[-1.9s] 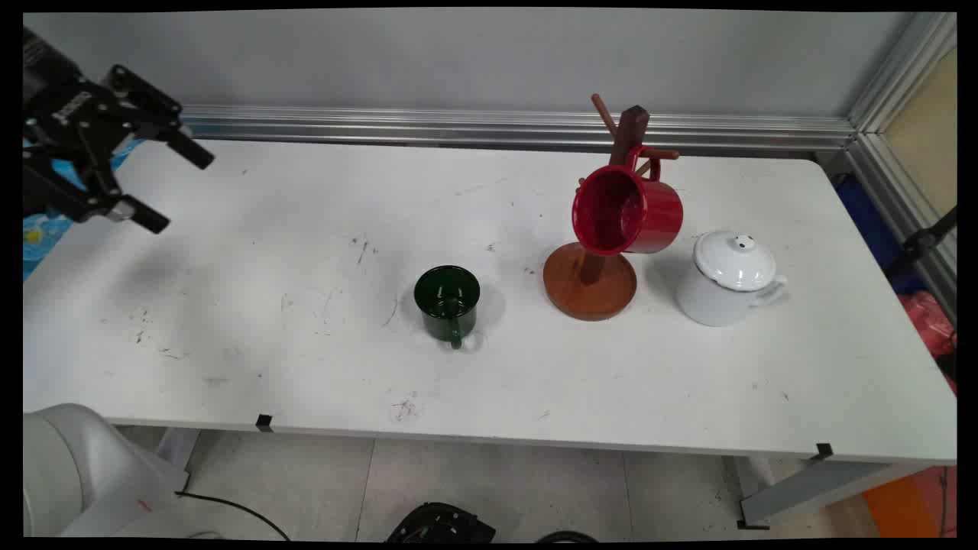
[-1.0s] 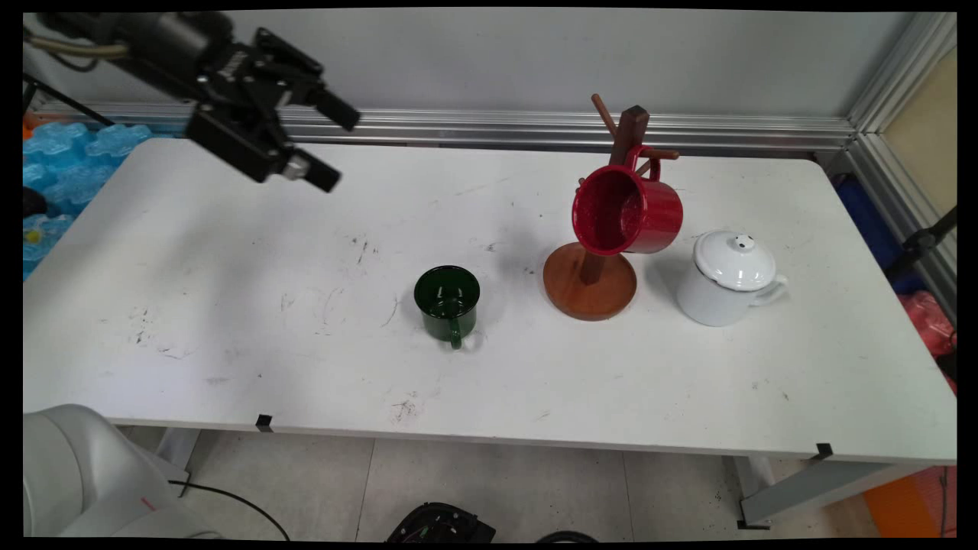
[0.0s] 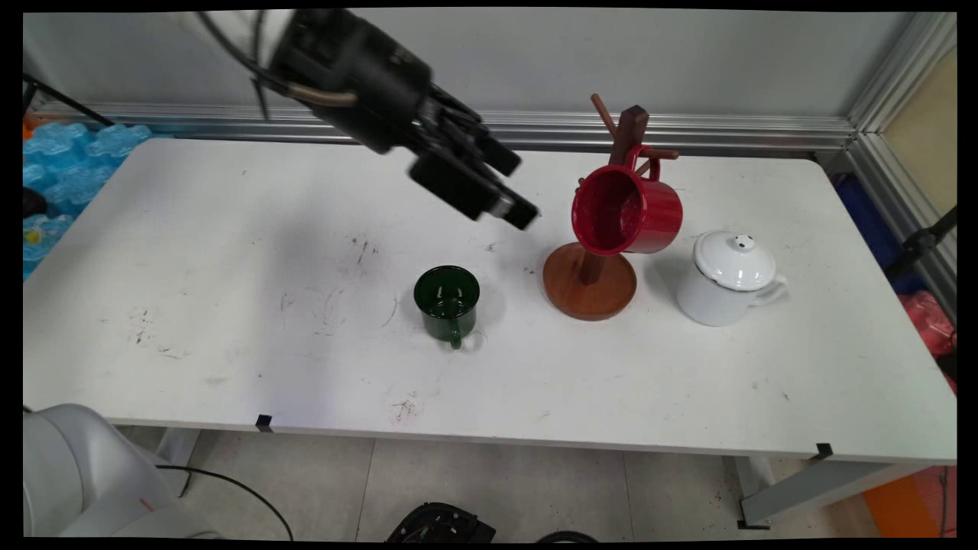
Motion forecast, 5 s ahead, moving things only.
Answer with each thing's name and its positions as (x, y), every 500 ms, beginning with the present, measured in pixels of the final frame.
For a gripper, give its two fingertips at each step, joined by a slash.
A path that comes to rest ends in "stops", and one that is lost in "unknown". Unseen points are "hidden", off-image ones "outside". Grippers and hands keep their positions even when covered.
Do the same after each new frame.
red mug: (627, 206) (627, 206) (627, 206) (627, 206) (627, 206) (627, 206) (628, 207) (627, 207) (626, 202) (638, 195) (650, 202)
black robot gripper: (532, 220)/(515, 167) (583, 235)/(561, 182) (635, 249)/(608, 197) (667, 254)/(634, 204) (682, 253)/(643, 204) (692, 250)/(647, 203) (680, 242)/(653, 215) (664, 236)/(653, 224) (663, 231)/(652, 219) (675, 224)/(663, 212) (686, 231)/(674, 219)

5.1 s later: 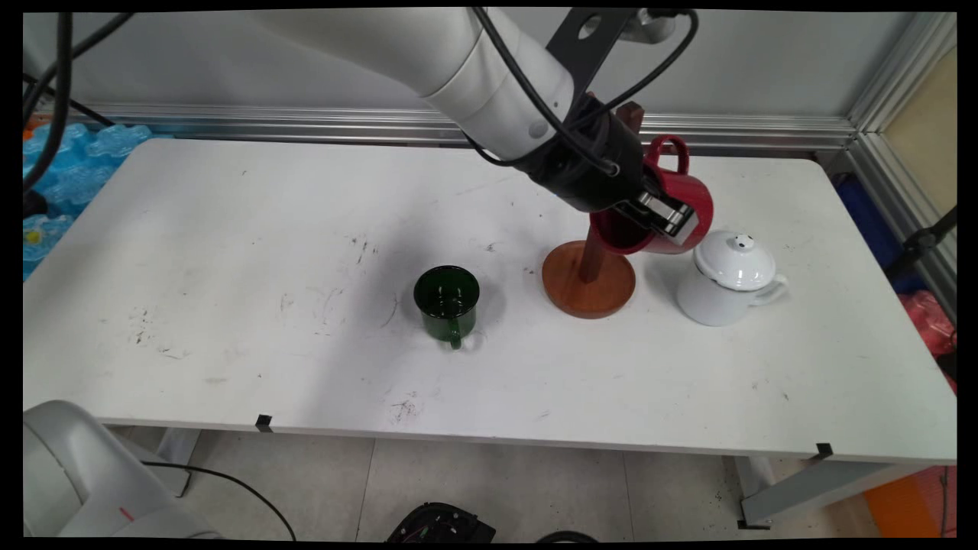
red mug: (653, 205) (661, 207) (635, 213) (575, 205) (506, 178) (477, 157) (448, 136) (430, 140) (424, 170) (407, 190) (393, 207)
black robot gripper: (689, 234)/(677, 222) (699, 240)/(685, 226) (664, 248)/(653, 231) (590, 240)/(583, 222) (508, 210)/(507, 193) (475, 189)/(478, 174) (443, 168)/(449, 155) (422, 171)/(430, 158) (412, 198)/(420, 185) (396, 218)/(403, 203) (388, 234)/(394, 219)

